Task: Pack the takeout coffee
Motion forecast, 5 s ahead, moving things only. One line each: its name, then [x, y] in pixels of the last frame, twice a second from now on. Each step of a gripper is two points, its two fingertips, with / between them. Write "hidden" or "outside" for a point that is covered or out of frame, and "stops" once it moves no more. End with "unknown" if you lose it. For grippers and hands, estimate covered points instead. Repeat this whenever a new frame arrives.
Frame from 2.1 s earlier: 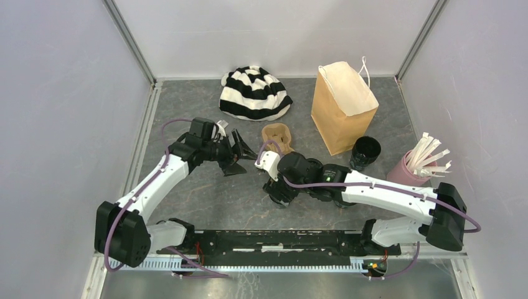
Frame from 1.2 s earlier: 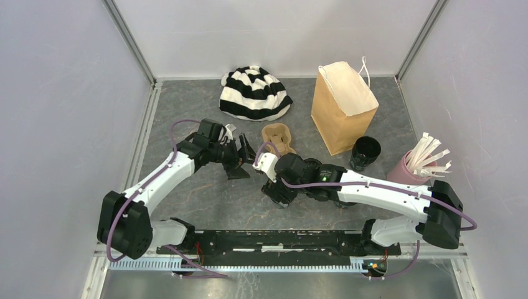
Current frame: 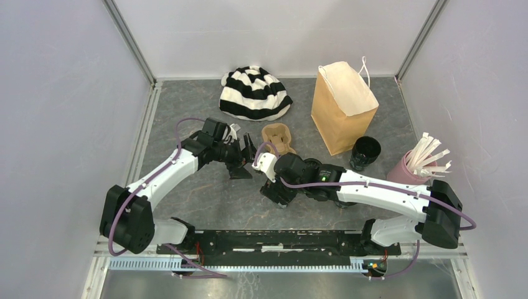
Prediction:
robot's left gripper: [253, 176]/[267, 165] [262, 185]/[274, 179] [266, 190]/[275, 185] [266, 197]/[273, 194] [267, 197]/[272, 195] [268, 196]/[271, 194] [268, 195]/[271, 194] [263, 185]/[277, 180] [266, 185]/[276, 182] [271, 179]/[281, 176] [260, 190]/[275, 186]
robot's right gripper: [273, 198]/[283, 177] [281, 181]/[294, 165] [288, 191]/[299, 185] [290, 195]/[299, 191] [289, 195]/[298, 191] [287, 193]/[296, 189] [286, 191]/[292, 188] [285, 192]/[294, 186] [285, 191]/[290, 187] [286, 193]/[293, 191] [282, 185]/[294, 180]

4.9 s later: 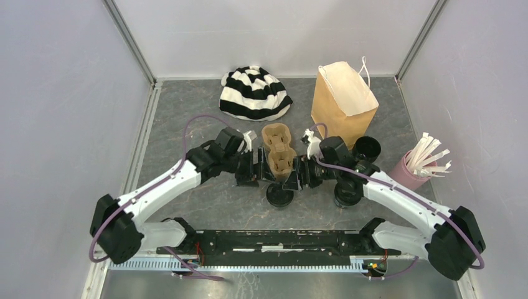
black coffee cup: [280, 196] [281, 195] [281, 195] [282, 195] [284, 195] [285, 195] [284, 201] [283, 212] [283, 217] [282, 217] hidden
black cup lid: [280, 194] [281, 194] [281, 193] [282, 193] [284, 193] [285, 193] [286, 195] [292, 195] [297, 194] stops
robot's left gripper: [260, 185]/[276, 181] [265, 206]/[279, 201] [267, 206]/[275, 203] [266, 203]/[273, 201] [263, 191]/[275, 188] [261, 194]/[276, 190] [262, 203]/[272, 200] [255, 205]/[266, 201] [256, 197]/[272, 192] [247, 189]/[264, 184] [220, 177]/[238, 170]
robot's right gripper: [283, 187]/[296, 183] [281, 183]/[289, 178] [283, 186]/[287, 183] [287, 189]/[291, 186] [288, 195]/[296, 193] [287, 181]/[298, 178] [289, 179]/[295, 178] [291, 187]/[298, 185] [287, 194]/[297, 187] [281, 211]/[281, 211] [255, 186]/[255, 186]

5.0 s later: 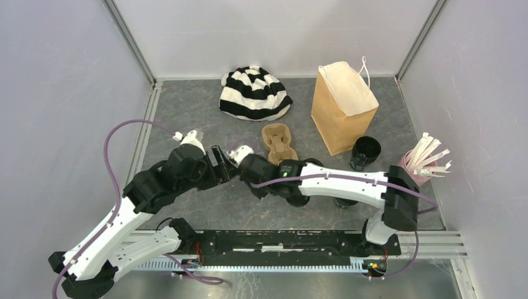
black cup lid: [297, 194] [297, 194] [297, 194] [297, 194] [297, 194] [297, 194] [299, 191] [303, 185] [289, 182] [277, 184] [271, 187]
robot's left gripper: [218, 177]/[237, 170] [211, 179]/[230, 171] [229, 178]/[248, 170] [245, 171]/[266, 167] [247, 167]/[268, 163] [246, 166]/[267, 163] [246, 167]/[267, 163] [246, 165]/[266, 161] [240, 168]/[261, 164] stops
robot's right gripper: [256, 187]/[256, 187] [258, 198]/[266, 189] [291, 175]/[307, 165] [307, 196]/[318, 190] [305, 192]/[312, 189] [303, 190]/[310, 186] [304, 191]/[306, 190] [311, 180]/[313, 179] [294, 171]/[294, 171] [275, 178]/[276, 178] [276, 177]/[277, 177]

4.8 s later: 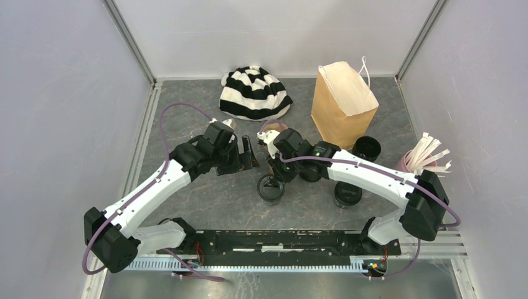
robot's left gripper: [237, 170]/[258, 166] [244, 174]/[264, 170] [252, 182]/[269, 179] [255, 186]/[266, 183] [254, 192]/[262, 189] [258, 191]/[262, 190] [259, 194]/[262, 192] [259, 192]/[262, 191] [254, 182]/[263, 180] [252, 179]/[268, 175] [255, 188]/[266, 185]
robot's right gripper: [276, 178]/[276, 177] [275, 177]/[276, 176] [275, 177]/[279, 174] [274, 180]/[282, 174] [280, 189]/[286, 185] [279, 190]/[283, 188] [280, 192]/[282, 191] [280, 191]/[282, 189] [279, 189]/[286, 186] [279, 181]/[288, 178] [281, 179]/[287, 177]

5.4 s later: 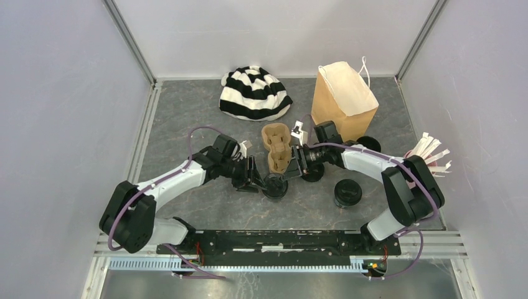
black coffee cup: [276, 188] [276, 189] [274, 188] [274, 190] [277, 197] [277, 197] [278, 197] [279, 199] stops
black cup lid: [276, 185] [276, 187] [274, 187] [274, 189] [277, 196] [277, 196] [278, 196] [279, 198] stops
robot's left gripper: [259, 191]/[266, 188] [257, 188]/[266, 185] [256, 185]/[264, 182] [258, 184]/[261, 183] [255, 186]/[263, 183] [257, 188]/[265, 185] [258, 193]/[263, 191] [262, 196]/[266, 194] [260, 197]/[266, 195] [261, 206]/[267, 204] [261, 207]/[267, 205]
robot's right gripper: [282, 178]/[286, 177] [284, 185]/[287, 184] [288, 180]/[294, 180] [290, 183]/[293, 183] [289, 185]/[292, 185] [293, 187]/[298, 187] [291, 192]/[295, 192] [291, 193]/[294, 193] [292, 196]/[295, 196] stops

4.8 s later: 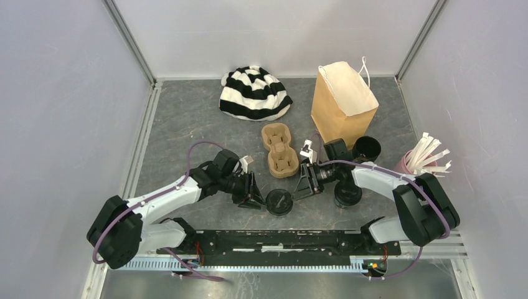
robot's left gripper: [261, 207]/[266, 205] [263, 209]/[267, 207] [265, 210]/[268, 209] [266, 212]/[268, 211] [260, 201]/[266, 200] [256, 192]/[265, 191] [260, 182]/[271, 181] [256, 176]/[276, 176] [257, 201]/[269, 199] [263, 202]/[272, 200] [262, 197]/[271, 195]
robot's right gripper: [292, 198]/[295, 198] [292, 200]/[294, 200] [292, 200]/[294, 200] [293, 202]/[294, 202] [291, 197]/[294, 197] [291, 196]/[295, 196] [291, 199]/[295, 199] [291, 197]/[296, 195] [288, 182]/[294, 180] [286, 181]/[290, 180] [290, 186]/[293, 186]

